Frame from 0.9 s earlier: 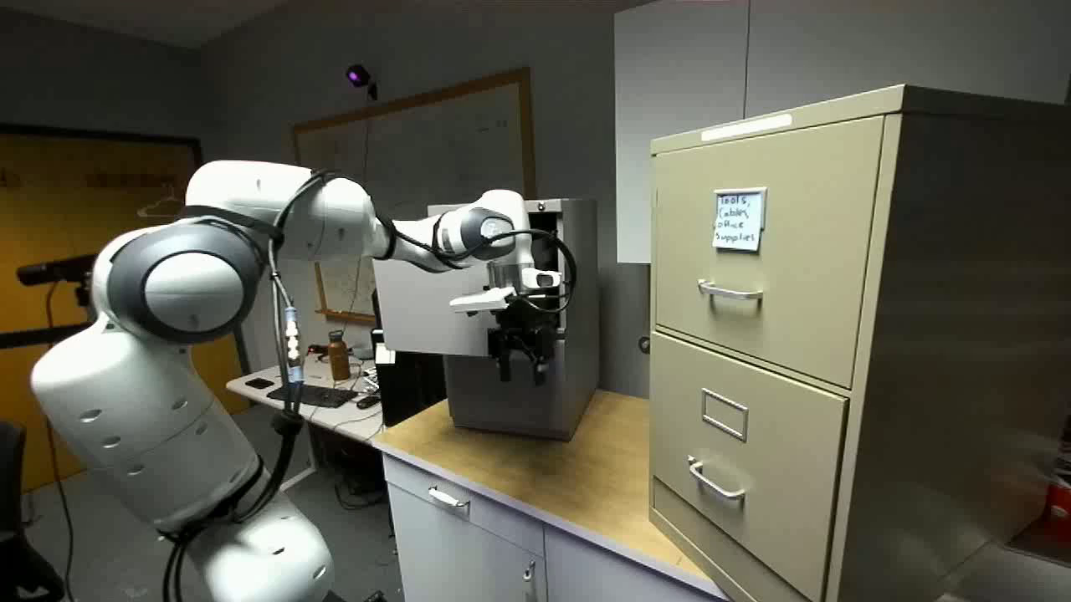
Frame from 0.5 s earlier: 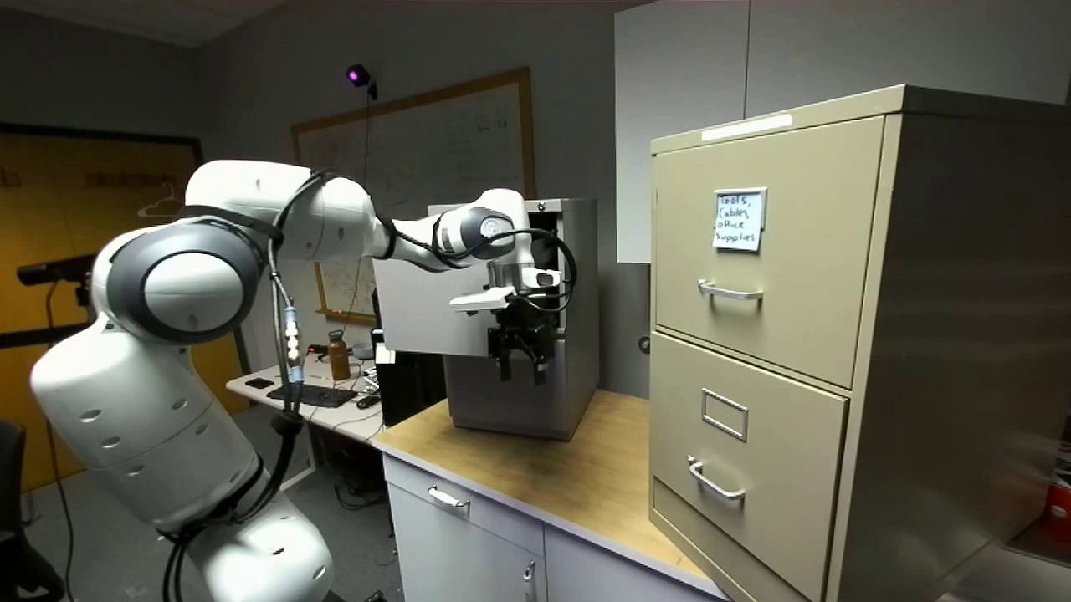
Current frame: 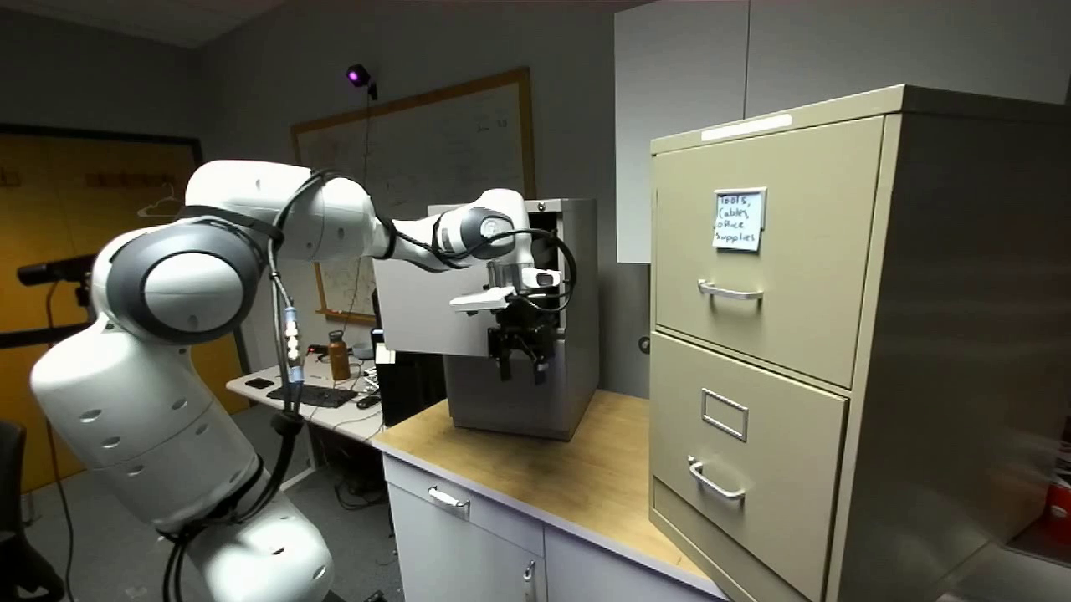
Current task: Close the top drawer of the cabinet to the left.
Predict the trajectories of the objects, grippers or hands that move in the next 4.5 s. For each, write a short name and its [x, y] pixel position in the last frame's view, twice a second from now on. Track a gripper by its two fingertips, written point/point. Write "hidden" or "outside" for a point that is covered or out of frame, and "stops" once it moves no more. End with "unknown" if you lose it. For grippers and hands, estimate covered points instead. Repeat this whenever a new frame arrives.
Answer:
gray metal cabinet drawer: [469, 289] [469, 289] [469, 289] [469, 289] [469, 289] [480, 284] [492, 279] [500, 275] [506, 273] [510, 271]
gripper: [541, 382]/[509, 380] [542, 381]/[510, 378] [542, 343]/[510, 343] [530, 309]/[512, 310] [529, 268]/[527, 268] [528, 260]/[525, 260] [517, 268]/[515, 268] stops

